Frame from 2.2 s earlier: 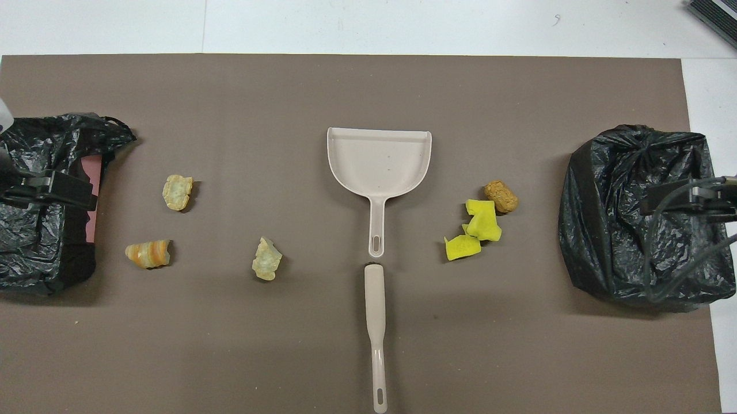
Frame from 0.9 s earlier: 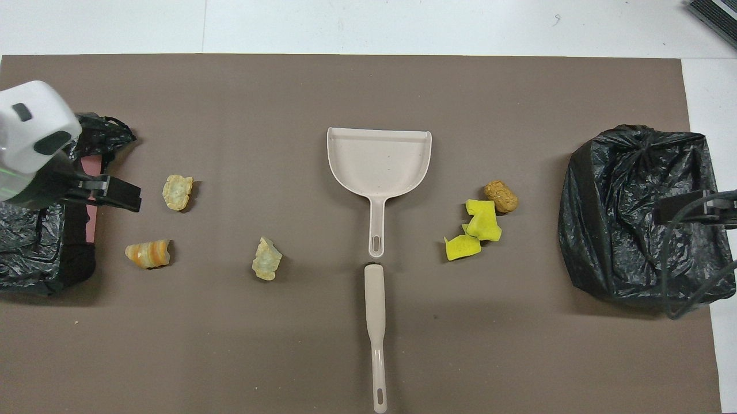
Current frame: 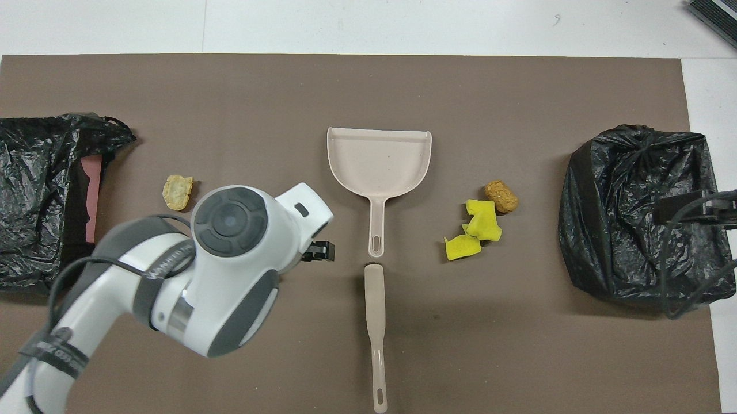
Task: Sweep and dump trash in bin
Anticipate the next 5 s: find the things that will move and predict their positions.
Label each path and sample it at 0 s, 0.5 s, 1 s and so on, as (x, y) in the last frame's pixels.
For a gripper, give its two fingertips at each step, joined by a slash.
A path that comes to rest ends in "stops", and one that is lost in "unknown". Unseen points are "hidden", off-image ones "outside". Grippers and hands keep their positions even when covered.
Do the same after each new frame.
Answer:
beige hand brush: (377, 334) (377, 334) (377, 334) (376, 334) (368, 332) (318, 311) (236, 274) (160, 266) (121, 270) (162, 265) (232, 257)
small pastry with pale underside: (177, 192) (177, 192) (177, 192) (177, 192) (177, 192) (177, 192) (177, 192) (177, 192) (177, 192) (180, 192) (197, 190)
orange striped croissant piece: hidden (149, 253) (149, 253) (149, 253) (149, 253) (149, 253) (149, 253) hidden (153, 252) (187, 244) (262, 233)
robot's left gripper: (320, 255)/(272, 252) (375, 310)/(331, 308) (395, 342)/(351, 341) (389, 353)/(358, 352) (380, 353)/(368, 353) (331, 331)/(319, 334) (250, 288)/(238, 292) (169, 286)/(156, 292) (120, 292)/(106, 296) (167, 282)/(155, 285) (250, 281)/(239, 282)
robot's right gripper: (725, 220)/(658, 216) (724, 221)/(657, 217) (722, 222)/(656, 218) (721, 223)/(655, 219) (721, 223)/(655, 219) (721, 223)/(655, 219) (661, 214)/(598, 214) (531, 208)/(477, 207) (426, 217)/(380, 217) (404, 229)/(362, 231) (388, 227)/(374, 228)

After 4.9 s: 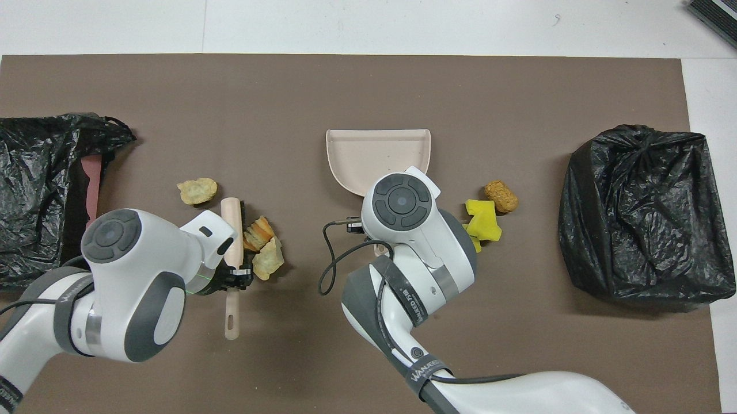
beige dustpan: (378, 176) (367, 165) (365, 216) (360, 245) (350, 252) stops
beige hand brush: (233, 266) (223, 230) (150, 198) (148, 202) (205, 225) (234, 249) (227, 260) (278, 283) (334, 290) (281, 244) (242, 217)
small pastry with pale underside: (197, 190) (197, 190) (197, 190) (202, 191) (239, 200) (265, 203) (258, 204) (272, 204) stops
orange striped croissant piece: (258, 235) (273, 230) (273, 230) (273, 230) (273, 230) (273, 230) (273, 230) (303, 227) (358, 230) stops
pale yellow pastry scrap: (268, 259) (269, 260) (269, 260) (269, 260) (269, 260) (269, 260) (269, 260) (306, 262) (361, 266) (353, 263) (354, 262)
robot's left gripper: (243, 283)/(232, 285) (232, 246)/(220, 248) (154, 219)/(142, 221) (154, 221)/(143, 221) (210, 244)/(199, 243) (238, 269)/(227, 268) (232, 279)/(220, 278) (284, 301)/(273, 301) (344, 309)/(332, 309) (284, 261)/(273, 262) (243, 236)/(232, 236)
robot's right gripper: (389, 228)/(372, 228) (405, 217)/(392, 222) (429, 244)/(421, 257) (425, 258)/(422, 273) (414, 266)/(410, 281) stops

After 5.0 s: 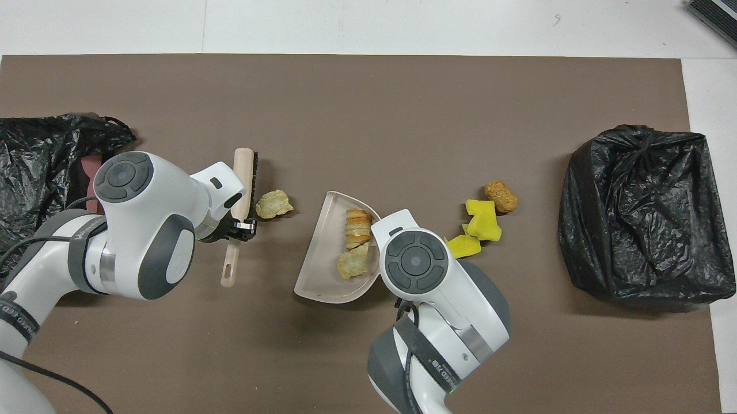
beige dustpan: (350, 251) (350, 251) (350, 251) (399, 230) (480, 196) (581, 193) (684, 221) (720, 234) (720, 236) (706, 224) (630, 189)
beige hand brush: (238, 214) (281, 247) (287, 252) (284, 257) (294, 276) (320, 301) (331, 315) stops
small pastry with pale underside: (273, 204) (314, 221) (336, 235) (385, 215) (461, 177) (556, 175) (652, 209) (660, 225) (623, 229) stops
orange striped croissant piece: (358, 229) (358, 229) (363, 237) (413, 219) (494, 184) (594, 179) (695, 205) (698, 212) (653, 213) (659, 218) (661, 218)
pale yellow pastry scrap: (354, 262) (354, 262) (356, 270) (402, 253) (477, 220) (579, 219) (686, 248) (680, 258) (650, 257) stops
robot's left gripper: (244, 235)/(233, 235) (276, 265)/(266, 262) (300, 282)/(289, 279) (264, 249)/(252, 250) (293, 280)/(281, 282) (336, 326)/(325, 328) (348, 331)/(323, 335) (313, 263)/(271, 272) (246, 212)/(204, 217) (173, 189)/(129, 190) (132, 185)/(81, 184)
robot's right gripper: (415, 266)/(411, 280) (415, 266)/(411, 280) (416, 266)/(411, 280) (430, 256)/(425, 270) (529, 225)/(520, 240) (680, 219)/(671, 235) outside outside outside outside outside

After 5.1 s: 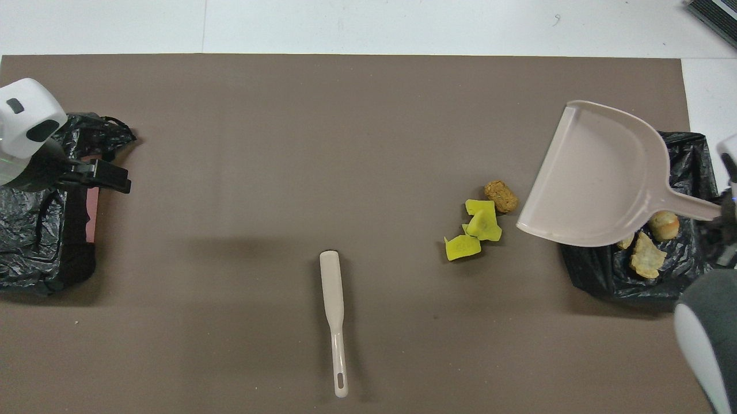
beige dustpan: (613, 182) (471, 161) (377, 150) (331, 149) (328, 152) (328, 153) (328, 153) (328, 153) (328, 153) (329, 151) (320, 151)
beige hand brush: (335, 320) (335, 320) (335, 320) (335, 320) (335, 320) (335, 320) (335, 320) (335, 320) (335, 320) (338, 321) (378, 306)
robot's left gripper: (122, 186)/(68, 185) (95, 191)/(35, 190) (80, 197)/(14, 194) (74, 197)/(8, 196) (85, 200)/(20, 198) (158, 190)/(102, 183) (254, 178)/(206, 172) (310, 177)/(265, 174) (349, 194)/(309, 193) (336, 194)/(322, 194) (305, 178)/(291, 174)
robot's right gripper: (711, 203)/(702, 222) (526, 217)/(511, 227) (403, 209)/(387, 212) (339, 207)/(325, 208) (343, 206)/(320, 207) (355, 227)/(310, 230) (368, 319)/(321, 326) (367, 344)/(323, 353) (358, 347)/(329, 353) (350, 349)/(338, 351) (367, 343)/(355, 345)

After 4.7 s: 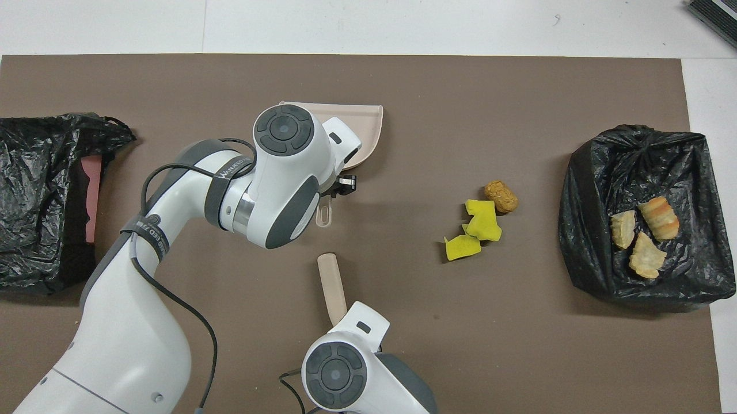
beige dustpan: (329, 151) (316, 151) (306, 167) (313, 202) (344, 225) (365, 239) (366, 241) (365, 233) (355, 220) (316, 189) (250, 169)
beige hand brush: (339, 322) (396, 299) (465, 269) (528, 237) (527, 237) (484, 251) (429, 262) (419, 250) (444, 245) (433, 268) (381, 310)
brown nugget: (501, 195) (501, 195) (501, 195) (501, 195) (493, 197) (458, 203) (405, 212) (383, 203) (371, 188) (329, 156) (267, 133)
yellow sponge piece: (479, 209) (479, 209) (479, 209) (479, 209) (472, 209) (428, 217) (363, 230) (360, 223) (346, 207) (303, 177) (238, 156)
yellow sponge piece: (484, 228) (484, 228) (484, 228) (484, 228) (479, 227) (447, 239) (394, 260) (376, 257) (361, 244) (316, 216) (250, 198)
yellow sponge piece: (462, 247) (462, 247) (462, 247) (462, 247) (461, 250) (444, 260) (413, 271) (398, 261) (388, 248) (344, 219) (277, 202)
robot's left gripper: (332, 191)/(318, 191) (286, 181)/(273, 174) (252, 193)/(244, 182) (248, 219)/(245, 206) (288, 233)/(287, 219) (318, 266)/(314, 252) (319, 268)/(315, 254) (320, 256)/(317, 242) (305, 242)/(302, 228) (254, 211)/(251, 196) (182, 189)/(180, 174)
robot's right gripper: (352, 350)/(340, 353) (386, 336)/(374, 338) (482, 301)/(468, 303) (557, 264)/(544, 265) (541, 264)/(529, 266) (498, 281)/(487, 284) (438, 292)/(427, 294) (435, 279)/(423, 282) (462, 274)/(450, 277) (447, 301)/(434, 303) (393, 346)/(381, 347)

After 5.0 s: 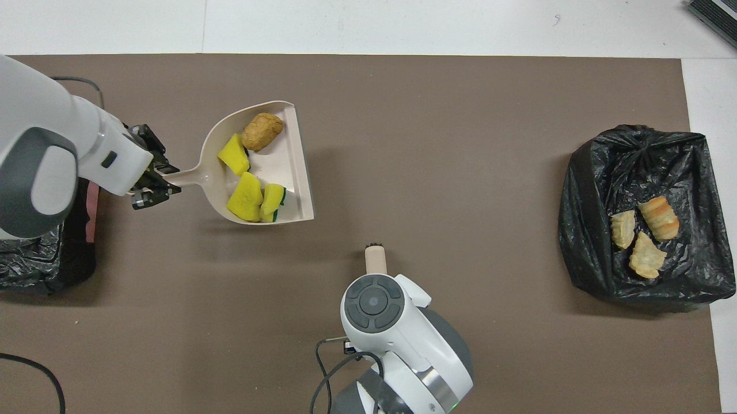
beige dustpan: (245, 168) (140, 172) (49, 177) (20, 180) (2, 181) hidden hidden hidden (3, 178) (69, 167) (156, 155)
brown nugget: (263, 131) (160, 135) (69, 138) (27, 140) (2, 147) (21, 166) (32, 175) (32, 175) (32, 175) hidden hidden
yellow sponge piece: (234, 154) (132, 160) (51, 164) hidden hidden hidden (7, 174) (2, 162) hidden hidden hidden
yellow sponge piece: (245, 197) (142, 204) (59, 209) hidden hidden hidden (0, 212) (1, 205) hidden hidden hidden
yellow sponge piece: (272, 201) (166, 209) (74, 216) (34, 221) (8, 225) (2, 231) (8, 234) (8, 241) stops
robot's left gripper: (176, 189)/(174, 173) (70, 190)/(69, 174) outside outside outside outside outside outside outside outside (104, 205)/(89, 194)
robot's right gripper: (392, 348)/(380, 349) (385, 357)/(373, 357) (381, 353)/(365, 354) (395, 328)/(350, 329) (435, 266)/(389, 265) (505, 206)/(457, 203) (624, 162)/(569, 158) (720, 191)/(653, 186) (718, 202)/(651, 196) stops

